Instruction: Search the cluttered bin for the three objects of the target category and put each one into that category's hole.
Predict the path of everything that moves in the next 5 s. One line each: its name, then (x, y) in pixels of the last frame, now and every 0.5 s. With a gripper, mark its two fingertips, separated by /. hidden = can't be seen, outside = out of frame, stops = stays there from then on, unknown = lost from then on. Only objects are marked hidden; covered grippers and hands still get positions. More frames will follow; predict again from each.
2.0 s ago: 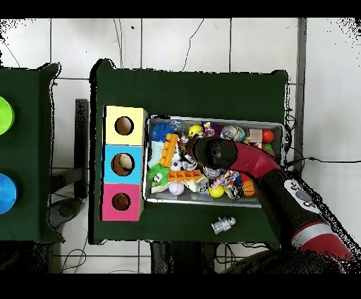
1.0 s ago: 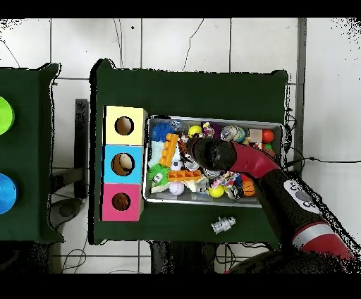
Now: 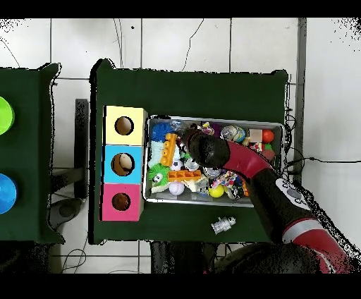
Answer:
gripper: (178, 137)/(185, 129) (180, 142)/(188, 135) (184, 145)/(192, 139) (186, 144)/(195, 139) (185, 134)/(195, 130) (181, 133)/(191, 129) (181, 140)/(189, 135) (183, 145)/(192, 140) (206, 142)/(216, 139) (199, 141)/(208, 138) (194, 141)/(204, 137)

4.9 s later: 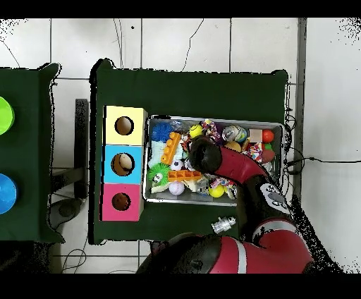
gripper: (194, 141)/(204, 137) (193, 139)/(203, 135) (193, 134)/(202, 130) (192, 133)/(202, 128) (189, 131)/(199, 127) (184, 133)/(194, 129) (179, 134)/(189, 130) (176, 137)/(186, 132) (179, 142)/(189, 137) (181, 149)/(191, 144) (182, 150)/(191, 146)

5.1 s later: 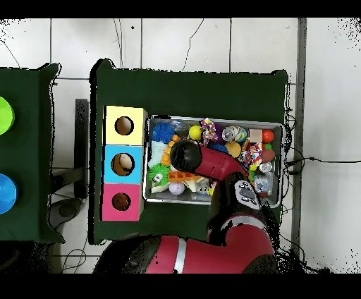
small plush tiger: (186, 143) (185, 143) (184, 143) (181, 144) (172, 154) (162, 161) (157, 168) (154, 166) stops
orange toy brick: (170, 150) (172, 149) (172, 149) (167, 149) (164, 146) (165, 141) (169, 143) stops
green spiky ball: hidden hidden hidden (191, 148) (185, 152) (176, 161) (171, 168) (168, 165) (167, 163) (167, 161) (168, 159)
gripper: (182, 149)/(191, 145) (186, 142)/(186, 142) (185, 141)/(185, 141) (182, 144)/(182, 144) (173, 156)/(173, 156) (163, 166)/(163, 166) (156, 173)/(156, 173) (154, 168)/(154, 168) (152, 168)/(152, 167) (149, 170)/(157, 163) (149, 169)/(157, 162)

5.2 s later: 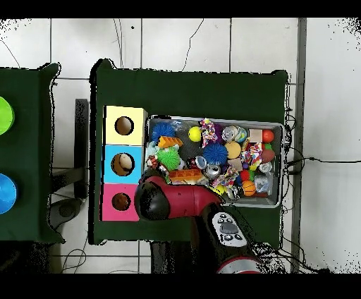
small plush tiger: (153, 164) (154, 164) (154, 163) (155, 160) (153, 158) (150, 164) (146, 170) (139, 173) (127, 188) (130, 198) (130, 203)
pale green cloth: (157, 153) (157, 154) (157, 154) (157, 154) (156, 154) (156, 156) (156, 158) (156, 159) stops
gripper: (149, 170)/(157, 163) (149, 171)/(157, 163) (154, 170)/(163, 163) (162, 163)/(162, 163) (157, 161)/(157, 161) (155, 168)/(155, 168) (153, 174)/(153, 174) (144, 176)/(144, 176) (133, 192)/(133, 192) (135, 204)/(135, 204) (136, 211)/(136, 211)

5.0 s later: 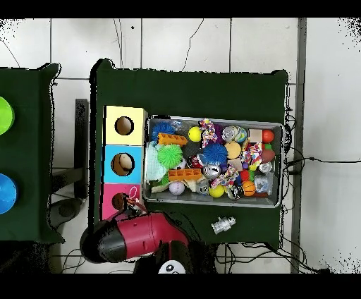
small plush tiger: (130, 203) (123, 201) (115, 205) (116, 199) (118, 197) (118, 198) stops
gripper: (136, 211)/(136, 211) (126, 212)/(126, 212) (116, 214)/(116, 214) (118, 203)/(118, 203) (122, 198)/(122, 198) (125, 196)/(125, 196) (126, 195)/(126, 195) (123, 198)/(126, 193) (123, 194)/(125, 191) (125, 193)/(125, 193) (127, 194)/(127, 194)

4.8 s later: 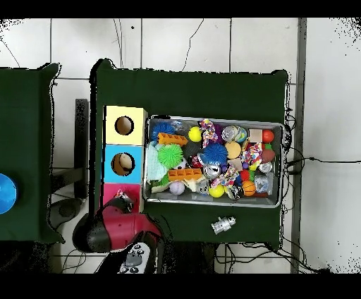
gripper: (126, 193)/(126, 193) (128, 196)/(128, 196) (128, 196)/(128, 196) (127, 197)/(127, 197) (122, 202)/(122, 202) (121, 204)/(121, 204) (118, 205)/(125, 197) (117, 205)/(125, 197) (114, 201)/(123, 193) (112, 191)/(118, 185) (116, 186)/(116, 186)

